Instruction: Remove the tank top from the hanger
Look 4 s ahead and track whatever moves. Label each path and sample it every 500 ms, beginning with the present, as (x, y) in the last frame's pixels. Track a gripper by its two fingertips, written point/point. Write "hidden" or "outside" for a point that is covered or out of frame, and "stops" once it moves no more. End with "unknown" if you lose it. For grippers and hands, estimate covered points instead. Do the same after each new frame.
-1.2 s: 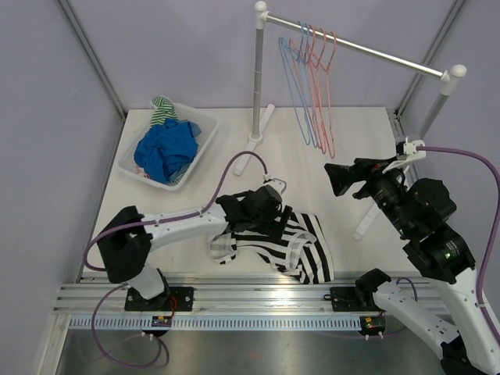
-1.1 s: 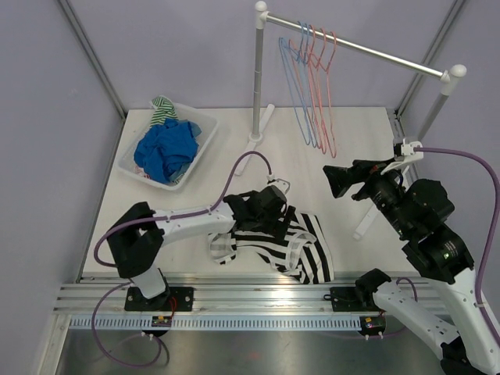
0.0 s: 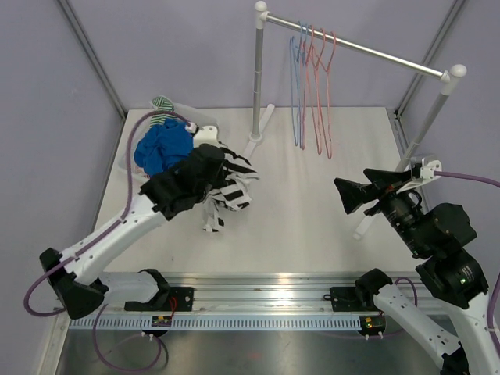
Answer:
black and white striped tank top: (226, 184) (168, 136) (169, 133) (170, 134) (170, 141) stops
robot's left gripper: (219, 170)/(219, 170) (153, 110)/(153, 110) (155, 108)/(155, 108) (166, 139)/(167, 139) (158, 131)/(174, 125) (135, 106)/(164, 95) (140, 180)/(171, 174) (141, 195)/(171, 190) (137, 195)/(168, 190)
robot's right gripper: (336, 177)/(364, 169) (334, 179)/(362, 170) (330, 180)/(356, 169) (316, 175)/(341, 165) (308, 173)/(332, 163) (308, 164)/(335, 159) (322, 156)/(353, 155) (330, 169)/(362, 169) (338, 171)/(371, 172)

